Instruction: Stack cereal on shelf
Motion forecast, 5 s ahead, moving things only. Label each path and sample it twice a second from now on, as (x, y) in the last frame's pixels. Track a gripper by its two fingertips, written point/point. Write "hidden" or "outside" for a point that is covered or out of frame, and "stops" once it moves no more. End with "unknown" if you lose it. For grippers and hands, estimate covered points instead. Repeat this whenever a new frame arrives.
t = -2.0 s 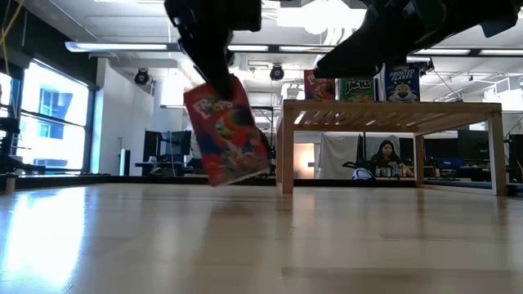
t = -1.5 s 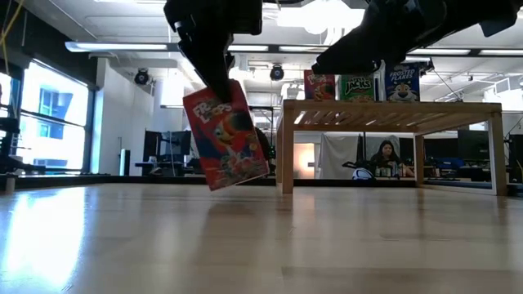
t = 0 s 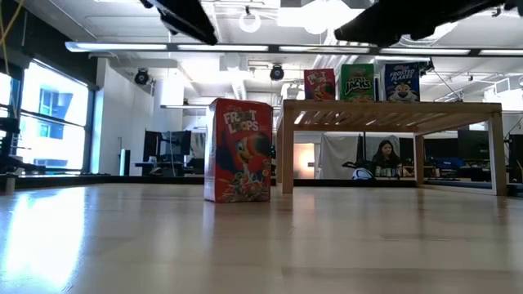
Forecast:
red Froot Loops cereal box: (239, 150) (239, 150) (239, 150) (238, 150) (240, 144) (255, 100) (287, 33) (306, 62) (312, 72) (310, 76) (307, 78)
robot's left gripper: (217, 35)/(213, 26) (214, 46)/(214, 45) (217, 61)/(217, 40) (223, 106)/(229, 95) (225, 110)/(230, 106) (242, 58)/(242, 53) (272, 3)/outside (295, 42)/(296, 41) (300, 54)/(303, 54) (305, 48)/(309, 48) (300, 29)/(303, 29)
robot's right gripper: (338, 30)/(333, 36) (347, 55)/(346, 55) (349, 61)/(348, 62) (351, 70)/(350, 70) (351, 70)/(350, 71) (351, 73)/(351, 73) (353, 72)/(352, 73) (354, 73)/(353, 74) stops

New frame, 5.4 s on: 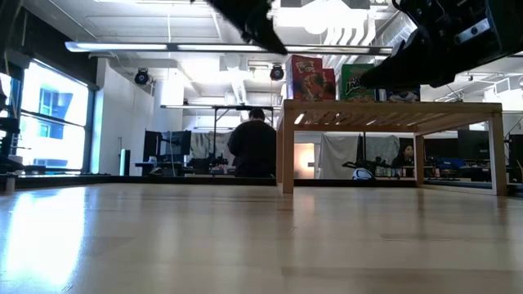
red Froot Loops cereal box: (305, 80) (305, 80) (305, 80) (305, 80) (305, 80) (309, 80) (313, 80) stops
robot's left gripper: (286, 44)/(287, 44) (280, 81)/(281, 81) (280, 83)/(280, 83) (280, 85)/(280, 85) (286, 84)/(286, 84) (292, 90)/(292, 90) (293, 89)/(293, 89) (296, 90)/(296, 90) (297, 82)/(297, 82) (296, 79)/(296, 79) (303, 66)/(303, 66)
robot's right gripper: (357, 80)/(356, 81) (351, 87)/(350, 87) (341, 94)/(341, 94) (336, 94)/(336, 94) (337, 96)/(337, 97) (333, 106)/(333, 106) stops

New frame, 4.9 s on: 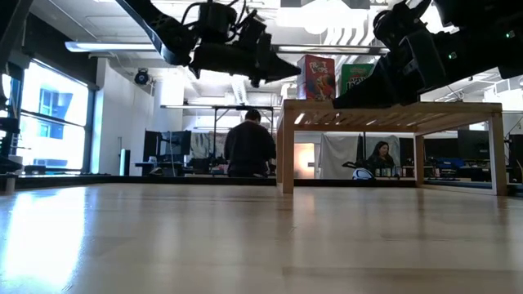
robot's left gripper: (300, 65)/(300, 65) (296, 77)/(296, 77) (299, 74)/(299, 74) (301, 78)/(301, 78) (299, 83)/(299, 83) (299, 85)/(299, 85) (301, 89)/(301, 89) (301, 85)/(301, 85) (305, 86)/(305, 86) (297, 86)/(297, 86) (301, 84)/(301, 84)

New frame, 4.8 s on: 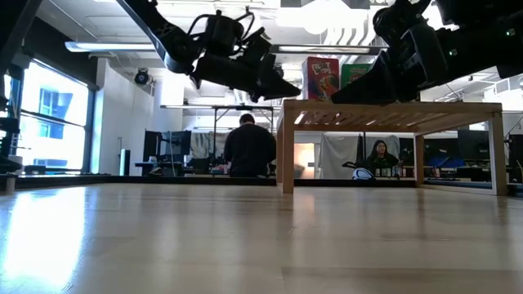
robot's left gripper: (300, 85)/(300, 85) (302, 78)/(302, 78) (310, 80)/(310, 80) (312, 80)/(312, 80) (320, 87)/(320, 87) (319, 88)/(319, 88) (289, 68)/(289, 68) (230, 54)/(230, 54) (195, 57)/(195, 57) (178, 54)/(178, 54) (175, 55)/(175, 55)
robot's right gripper: (330, 99)/(330, 99) (329, 95)/(329, 96) (329, 95)/(329, 95) (329, 95)/(329, 95) (329, 95)/(329, 95) (329, 95)/(329, 96) (330, 91)/(329, 91) (359, 36)/(358, 36) (385, 43)/(385, 43) (397, 26)/(396, 26) (403, 46)/(403, 47)

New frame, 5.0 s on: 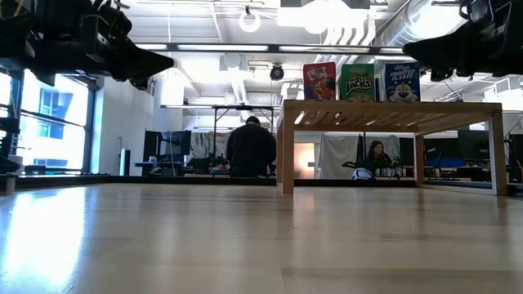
robot's left gripper: (175, 55)/(175, 55) (159, 56)/(159, 56) (146, 59)/(146, 59) (144, 65)/(144, 65) (143, 68)/(143, 68) (146, 81)/(146, 81) stops
robot's right gripper: (403, 46)/(403, 47) (408, 59)/(407, 60) (405, 66)/(405, 67) (405, 60)/(405, 61) (403, 83)/(403, 83) stops

